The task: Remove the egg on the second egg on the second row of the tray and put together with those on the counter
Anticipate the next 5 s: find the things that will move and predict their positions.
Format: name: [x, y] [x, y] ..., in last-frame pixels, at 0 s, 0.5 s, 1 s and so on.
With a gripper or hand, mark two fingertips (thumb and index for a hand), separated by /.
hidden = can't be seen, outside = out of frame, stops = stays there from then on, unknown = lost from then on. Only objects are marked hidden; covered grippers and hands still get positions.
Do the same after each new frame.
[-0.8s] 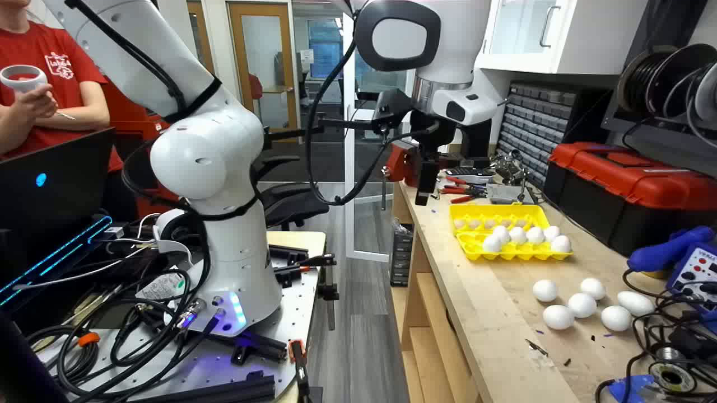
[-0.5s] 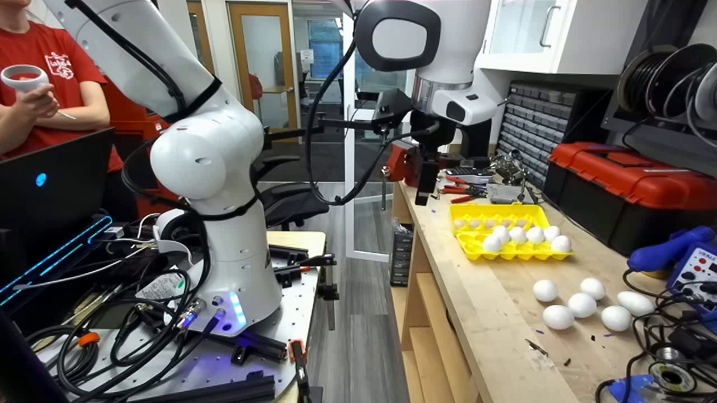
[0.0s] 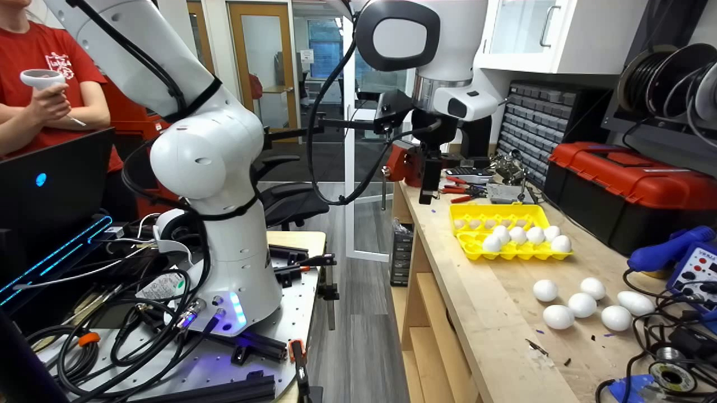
human hand with controller: [45, 77]/[67, 85] [78, 86]/[100, 95] [96, 90]/[118, 99] [108, 91]/[129, 100] [52, 65]/[75, 77] [57, 69]/[81, 81] [75, 80]/[98, 91] [87, 88]/[109, 100] [94, 95]/[116, 107] [97, 102]/[118, 113] [100, 109]/[120, 120]
gripper: [425, 203]/[423, 179] [441, 200]/[434, 181] [459, 205]/[447, 190] [479, 213]/[465, 199] [483, 214]/[468, 200] [478, 218]/[464, 204] [475, 225]/[460, 210] [486, 233]/[470, 218] [496, 238]/[477, 224] [502, 246]/[482, 231] [506, 251]/[485, 236]

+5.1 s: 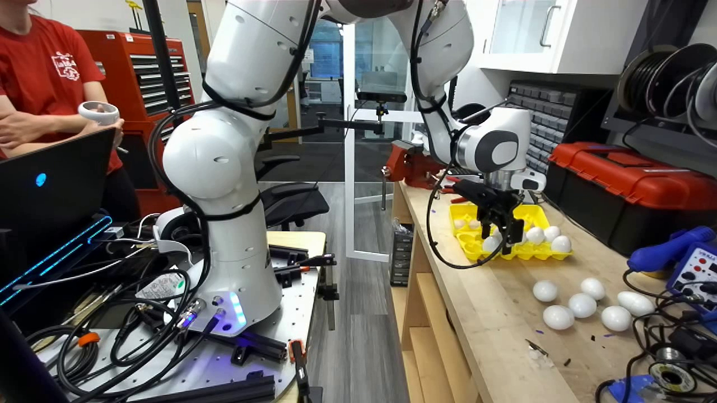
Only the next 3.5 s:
white egg: [492, 245] [495, 245] [500, 248] [510, 255] [520, 263] [525, 269] [523, 273] [521, 278]
human hand with controller: [101, 111]/[121, 122] [87, 93]/[108, 105] [75, 86]/[98, 97] [68, 93]/[90, 105] [60, 100]/[82, 113] [55, 101]/[77, 115] [53, 96]/[75, 109] [50, 91]/[74, 104]
gripper: [506, 252]/[486, 238] [502, 252]/[490, 244] [508, 246]/[497, 238] [527, 244]/[513, 237] [537, 263]/[524, 254] [532, 278]/[519, 268] [527, 283]/[514, 274] [534, 282]/[512, 266]

